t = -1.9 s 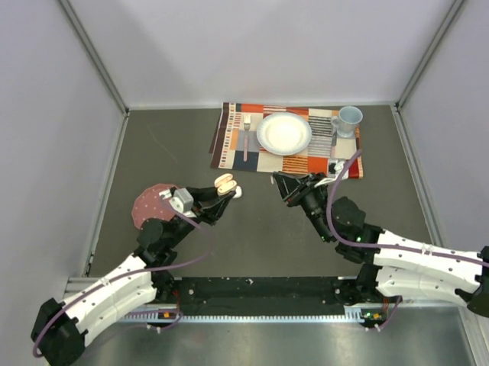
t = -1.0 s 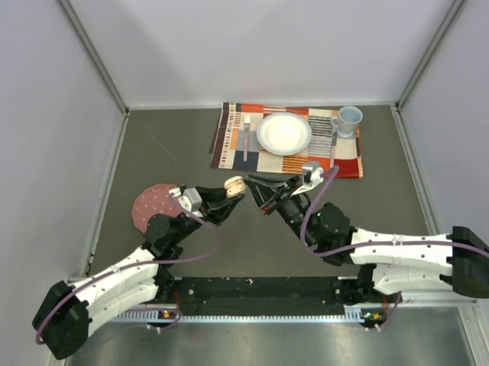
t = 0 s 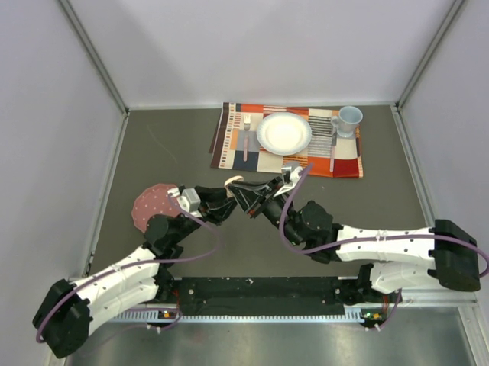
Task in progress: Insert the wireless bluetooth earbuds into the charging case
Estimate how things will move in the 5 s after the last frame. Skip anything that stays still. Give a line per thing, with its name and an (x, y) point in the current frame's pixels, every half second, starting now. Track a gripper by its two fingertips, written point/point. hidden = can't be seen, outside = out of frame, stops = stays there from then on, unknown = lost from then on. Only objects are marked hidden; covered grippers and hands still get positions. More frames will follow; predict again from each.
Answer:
peach earbud charging case: (234, 186) (233, 186) (231, 187) (230, 187) (228, 186) (227, 186) (227, 185) (223, 185) (223, 184) (234, 185) (245, 189)
robot's left gripper: (240, 187)/(244, 193) (239, 187)/(243, 193) (237, 188)/(241, 194) (235, 188)/(239, 193) (235, 188)/(239, 193) (233, 187)/(238, 193) (232, 187)/(236, 192) (227, 185)/(232, 191) (228, 186)/(232, 191) (239, 185)/(242, 191) (253, 194)/(255, 201)
robot's right gripper: (230, 183)/(232, 182) (231, 182)/(233, 181) (229, 183)/(231, 182) (228, 186)/(230, 185) (226, 187)/(231, 185) (217, 192)/(230, 184) (223, 188)/(239, 176) (234, 171)/(259, 161) (272, 139)/(291, 142) (273, 152)/(289, 159) (277, 161)/(290, 163)

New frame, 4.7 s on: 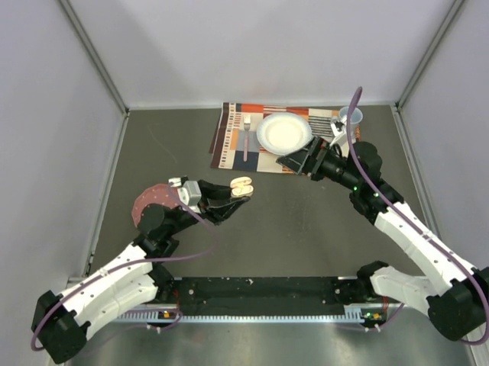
peach earbud charging case: (241, 187) (249, 192) (257, 197) (260, 197) (261, 195) (262, 194) (263, 192) (267, 192) (273, 197) (276, 199) (276, 200)
robot's left gripper: (246, 189)/(249, 196) (256, 197)/(258, 204) (261, 201)/(262, 209) (264, 201)/(265, 208) (265, 198)/(266, 205) (265, 195)/(266, 202) (264, 191)/(266, 197) (269, 195)/(272, 199) (276, 202)/(279, 204) stops
robot's right gripper: (279, 158)/(292, 163) (275, 165)/(287, 166) (266, 170)/(278, 167) (262, 173)/(277, 169) (260, 178)/(277, 173) (261, 181)/(277, 174) (275, 168)/(297, 164) (302, 157)/(326, 161) stops

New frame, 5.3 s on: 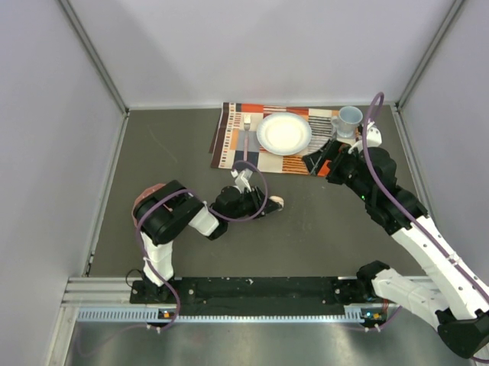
robot's left gripper: (278, 206)/(281, 205) (275, 208)/(278, 207) (276, 207)/(280, 205) (275, 208)/(281, 205) (275, 208)/(281, 204) (267, 213)/(274, 209) (242, 199)/(254, 197) (199, 188)/(224, 186) (170, 177)/(196, 175) (173, 173)/(197, 170) (167, 173)/(191, 170)
robot's right gripper: (305, 157)/(328, 162) (305, 158)/(328, 164) (305, 159)/(328, 165) (306, 159)/(329, 165) (306, 159)/(329, 165) (306, 159)/(329, 165) (309, 158)/(332, 164) (309, 158)/(333, 166) (328, 165)/(351, 175) (351, 182)/(377, 192) (353, 181)/(379, 190)

